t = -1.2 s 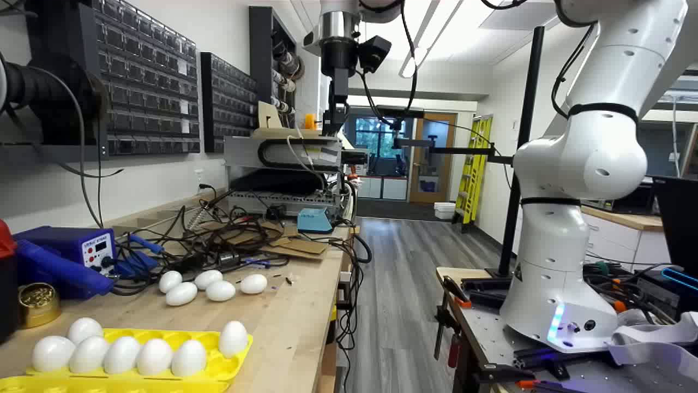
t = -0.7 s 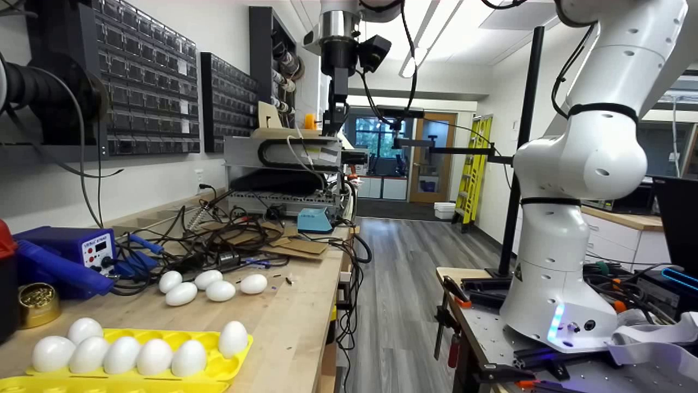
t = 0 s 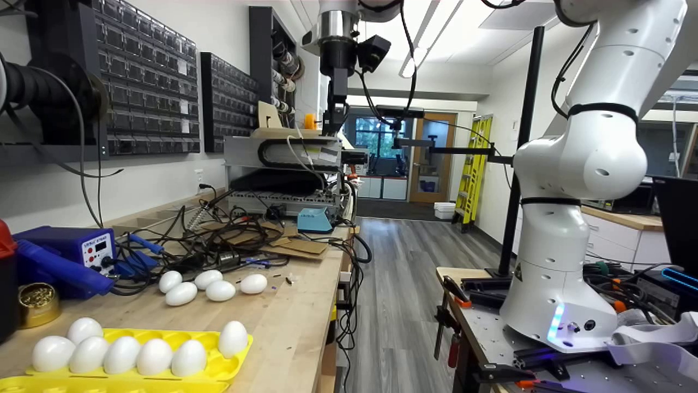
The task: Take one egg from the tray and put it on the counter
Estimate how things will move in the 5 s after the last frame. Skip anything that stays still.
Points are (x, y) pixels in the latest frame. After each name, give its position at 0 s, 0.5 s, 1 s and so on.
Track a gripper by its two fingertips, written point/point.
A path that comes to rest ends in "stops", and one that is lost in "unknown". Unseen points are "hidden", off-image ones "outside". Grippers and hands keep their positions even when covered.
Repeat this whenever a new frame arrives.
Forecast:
gripper: (333, 130)/(337, 125) (325, 139)/(330, 137) (308, 153)/(308, 154) (292, 170)/(285, 176) (283, 175)/(275, 182) (283, 180)/(275, 188) (264, 216)/(250, 231) (251, 255)/(235, 277) (251, 262)/(235, 286) (256, 280)/(242, 307) (251, 306)/(235, 336)

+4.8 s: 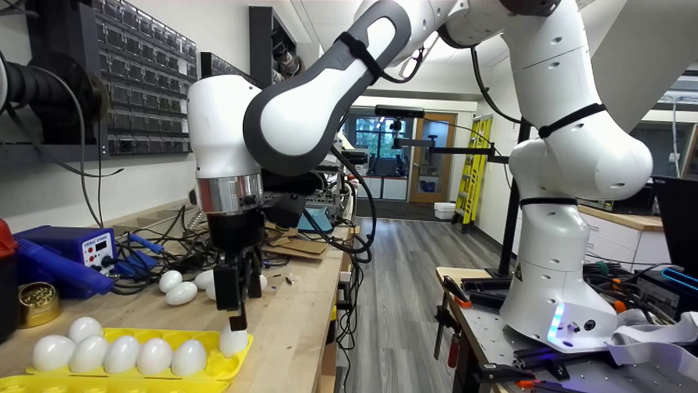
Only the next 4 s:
white egg: (232, 340) (232, 340) (232, 339) (232, 336) (232, 327) (234, 310) (240, 290) (244, 306) (216, 306)
gripper: (254, 297)/(240, 326) (247, 314)/(231, 346) (246, 320)/(229, 351) (236, 326)/(224, 347) (232, 325)/(223, 342) (231, 296)/(222, 310) (242, 283)/(232, 297) (247, 296)/(237, 312) (242, 280)/(223, 304)

